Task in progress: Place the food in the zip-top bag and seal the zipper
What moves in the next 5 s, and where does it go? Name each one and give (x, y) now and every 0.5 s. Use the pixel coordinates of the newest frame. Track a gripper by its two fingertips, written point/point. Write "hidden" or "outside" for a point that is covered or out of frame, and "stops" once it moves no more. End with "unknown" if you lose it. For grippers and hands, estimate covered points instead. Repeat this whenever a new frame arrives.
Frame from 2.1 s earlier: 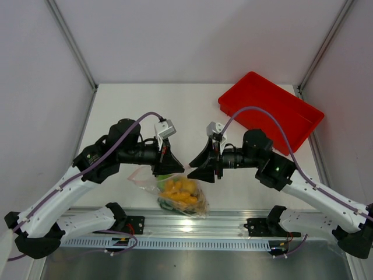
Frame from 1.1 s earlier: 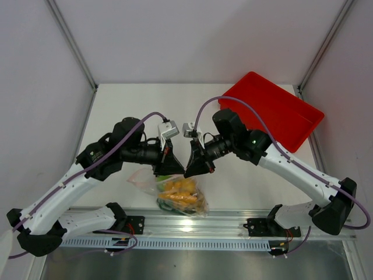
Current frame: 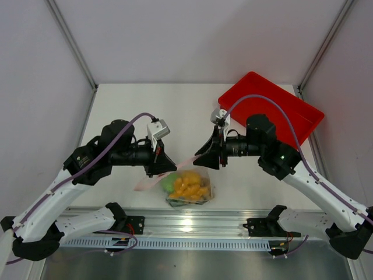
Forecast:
clear zip-top bag of toy food: (183, 184) (179, 191) (177, 193) (177, 193) (177, 193) (179, 192) (180, 192) (178, 195) (176, 195) (177, 193) (179, 193)
robot's left gripper: (177, 167)/(177, 167) (177, 170)/(177, 170) (176, 172)/(176, 172) (174, 171)/(174, 171) (175, 169)/(175, 169) (173, 169)/(173, 169) (172, 172)/(172, 172) (172, 174)/(172, 174) (171, 173)/(171, 173) stops
robot's right gripper: (193, 162)/(195, 155) (180, 174)/(180, 162) (178, 175)/(177, 169) (177, 171)/(177, 171) (179, 166)/(179, 166) (183, 165)/(183, 165) (187, 172)/(188, 166) (175, 173)/(175, 165) (174, 173)/(174, 173) (176, 168)/(176, 168) (181, 167)/(181, 167)

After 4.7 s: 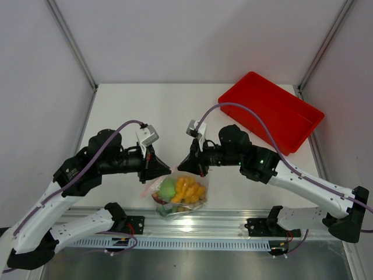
clear zip-top bag of toy food: (178, 192) (179, 193) (179, 193) (180, 193) (183, 189) (187, 187) (190, 186) (188, 190) (183, 187) (179, 174) (173, 150)
robot's left gripper: (171, 170)/(171, 170) (170, 173)/(170, 173) (169, 176)/(169, 176) (169, 174)/(169, 174) (168, 171)/(168, 171) (166, 171)/(166, 171) (162, 171)/(162, 171) (155, 172)/(155, 172) (136, 161)/(148, 172) (104, 154)/(124, 159) (106, 157)/(125, 165)
robot's right gripper: (178, 166)/(178, 166) (182, 171)/(183, 167) (170, 176)/(170, 169) (170, 176)/(170, 176) (180, 165)/(180, 165) (185, 161)/(185, 161) (191, 159)/(191, 159) (188, 166)/(188, 166) (177, 165)/(177, 165) (172, 142)/(172, 142) (169, 116)/(169, 116)

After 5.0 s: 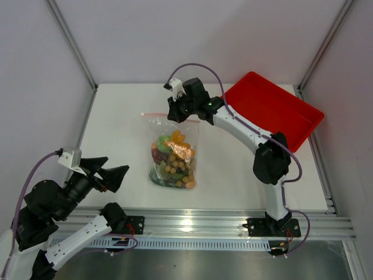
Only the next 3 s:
clear zip-top bag of toy food: (173, 150) (174, 146) (175, 142) stops
robot's left gripper: (108, 157)/(127, 164) (105, 158)/(124, 165) (105, 160)/(124, 168) (122, 167)/(138, 175) (142, 174)/(155, 182) (162, 170)/(170, 177) (166, 163)/(174, 167)
robot's right gripper: (169, 118)/(169, 118) (179, 116)/(179, 116) (176, 117)/(178, 117) (179, 113)/(195, 109) (211, 125)/(231, 122) (233, 166)/(250, 168) (233, 171)/(249, 174)

